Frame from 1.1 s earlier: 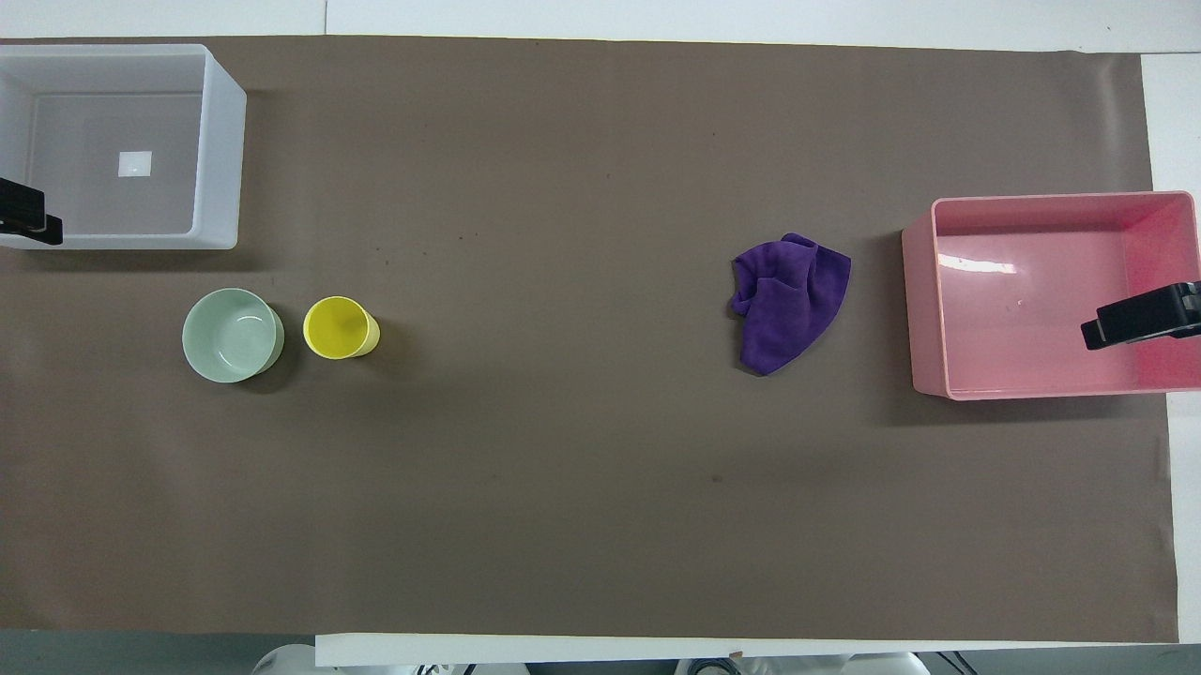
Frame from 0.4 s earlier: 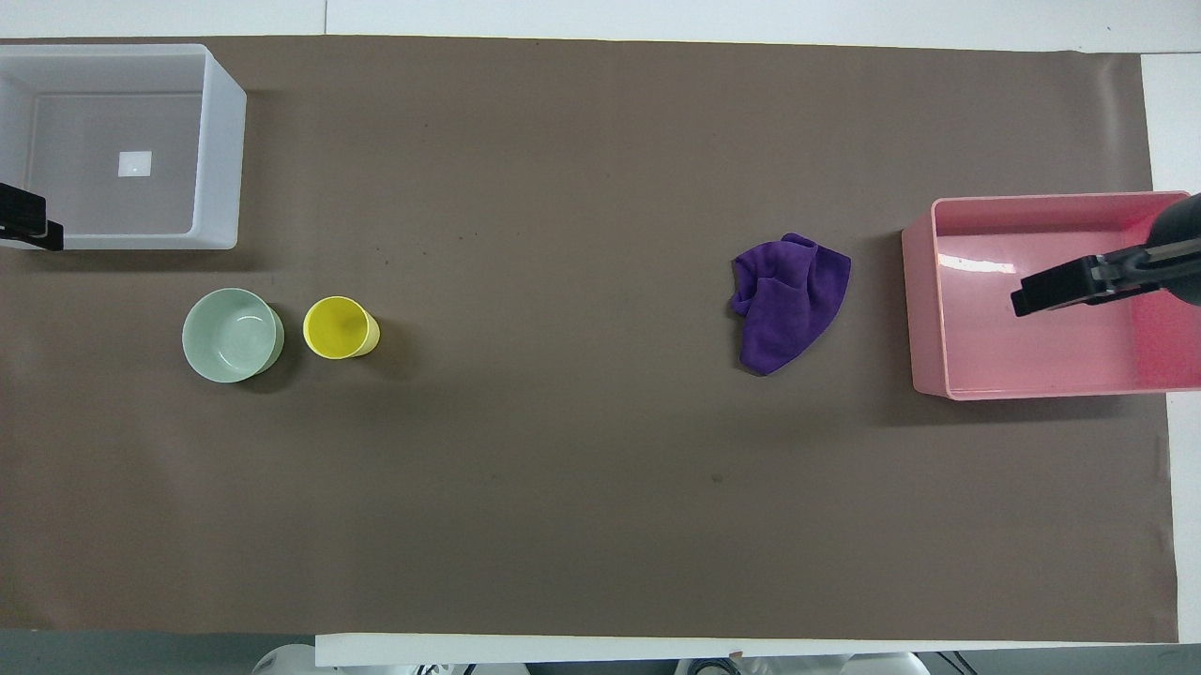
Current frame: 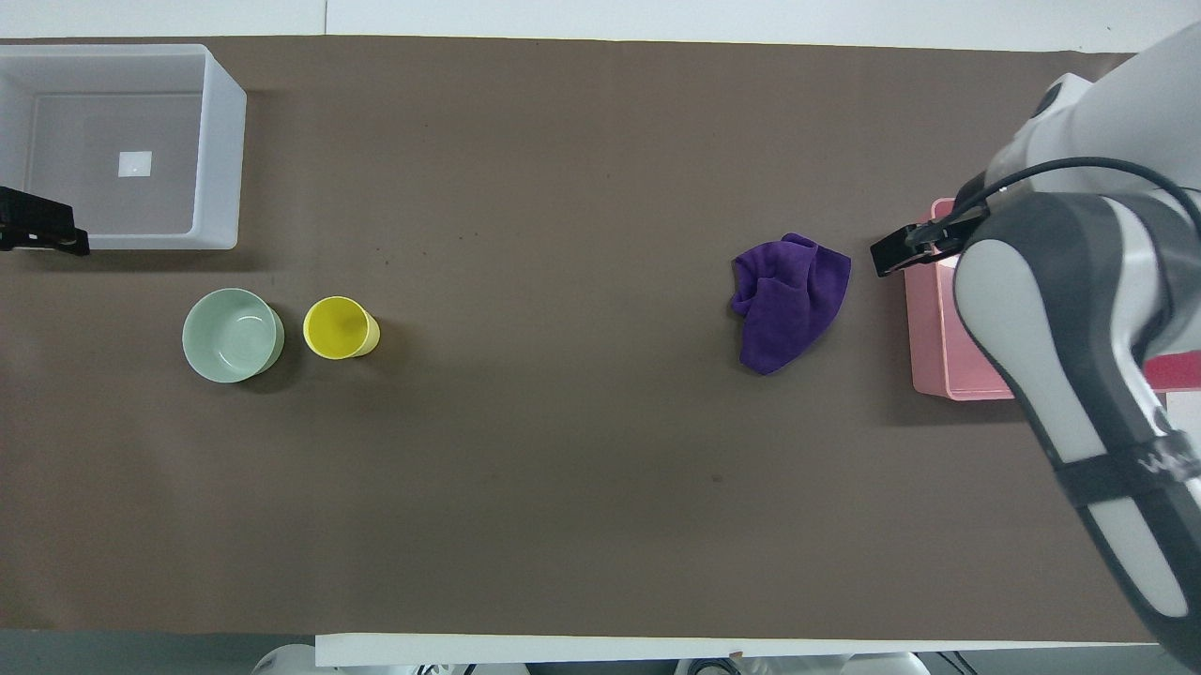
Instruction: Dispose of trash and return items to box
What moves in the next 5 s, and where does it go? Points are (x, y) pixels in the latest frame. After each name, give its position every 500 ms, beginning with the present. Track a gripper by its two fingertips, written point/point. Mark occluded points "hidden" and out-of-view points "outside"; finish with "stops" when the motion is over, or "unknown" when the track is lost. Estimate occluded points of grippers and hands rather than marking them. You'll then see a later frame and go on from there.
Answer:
pale green bowl: (233, 336) (233, 336) (233, 336) (194, 336) (135, 243) (141, 163) (154, 150) stops
purple cloth: (788, 300) (788, 300) (788, 300) (811, 293) (894, 282) (1024, 285) (1067, 304) (1034, 317) (1018, 323) stops
robot's left gripper: (76, 245)/outside (204, 345)/(132, 367) (235, 362)/(186, 378) (186, 372)/(182, 373) (73, 264)/(70, 266) (112, 171)/(110, 173) (131, 173)/(129, 175) (123, 153)/(95, 173) (119, 151)/(47, 185) (303, 329)/(233, 347) (334, 343)/(272, 361)
robot's right gripper: (954, 247)/(877, 264) (850, 242)/(783, 257) (800, 277)/(757, 286) (799, 280)/(788, 282) (892, 258)/(879, 259) (1060, 261)/(1045, 260) (1109, 294)/(1096, 293) (1042, 306)/(1032, 305) (1066, 300)/(1016, 297) (1047, 282)/(972, 284) (1042, 284)/(957, 288)

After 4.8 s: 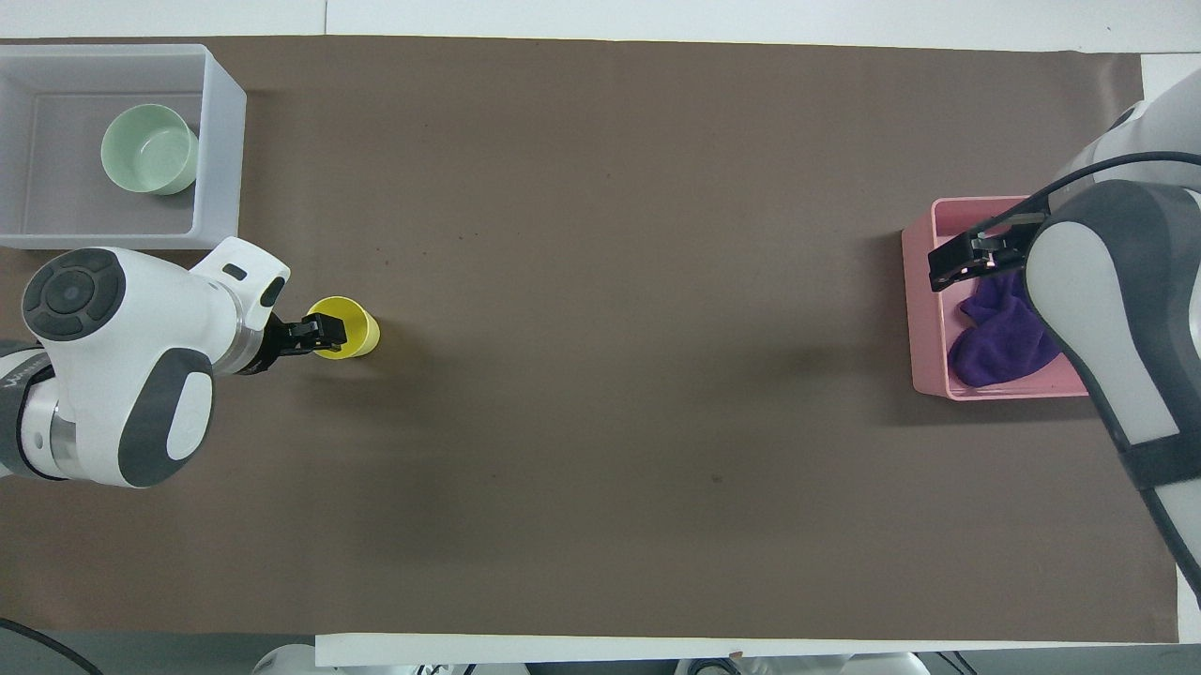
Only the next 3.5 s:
yellow cup: (342, 328) (342, 330) (308, 261) (83, 126) (118, 144) (128, 162) stops
robot's left gripper: (330, 341)/(261, 360) (322, 342)/(296, 350) (271, 270)/(270, 270) (43, 145)/(41, 146) (82, 161)/(81, 162) (109, 165)/(87, 183) (139, 146)/(71, 192) (86, 246)/outside
robot's right gripper: (1017, 279)/(937, 281) (1109, 318)/(1015, 325) (1168, 380)/(1067, 390) (1174, 370)/(1072, 379) stops

